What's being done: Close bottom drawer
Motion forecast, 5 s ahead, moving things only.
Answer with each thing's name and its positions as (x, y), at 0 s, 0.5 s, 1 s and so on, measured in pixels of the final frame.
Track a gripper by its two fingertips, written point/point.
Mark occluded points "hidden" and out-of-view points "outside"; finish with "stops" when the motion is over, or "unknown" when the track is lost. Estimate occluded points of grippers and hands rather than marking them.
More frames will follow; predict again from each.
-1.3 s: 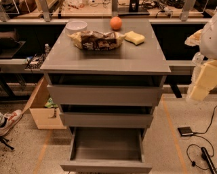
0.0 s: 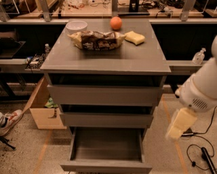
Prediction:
robot gripper with yellow fingers: (170, 140)/(168, 135) (161, 160)/(158, 155) (155, 167)/(152, 163) (148, 168)/(147, 165) (138, 169)/(137, 166) (130, 172)/(128, 169) (127, 173)/(126, 173) (125, 173)/(124, 173) (122, 173)/(121, 173) (119, 173)/(118, 173) (117, 173)/(116, 173)

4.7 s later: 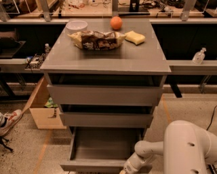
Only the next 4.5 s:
gray drawer: (106, 151) (107, 150) (107, 147) (106, 145) (106, 144) (107, 141) (107, 138) (107, 135) (107, 132) (107, 131)
robot gripper with yellow fingers: (118, 173)/(117, 173) (116, 173)/(115, 173) (115, 173)/(114, 173) (114, 171)/(112, 168) (112, 168)/(111, 164) (113, 160)/(112, 157) (113, 154)/(113, 150) (113, 147)/(113, 143) (113, 142)/(112, 139) (112, 141)/(112, 137)

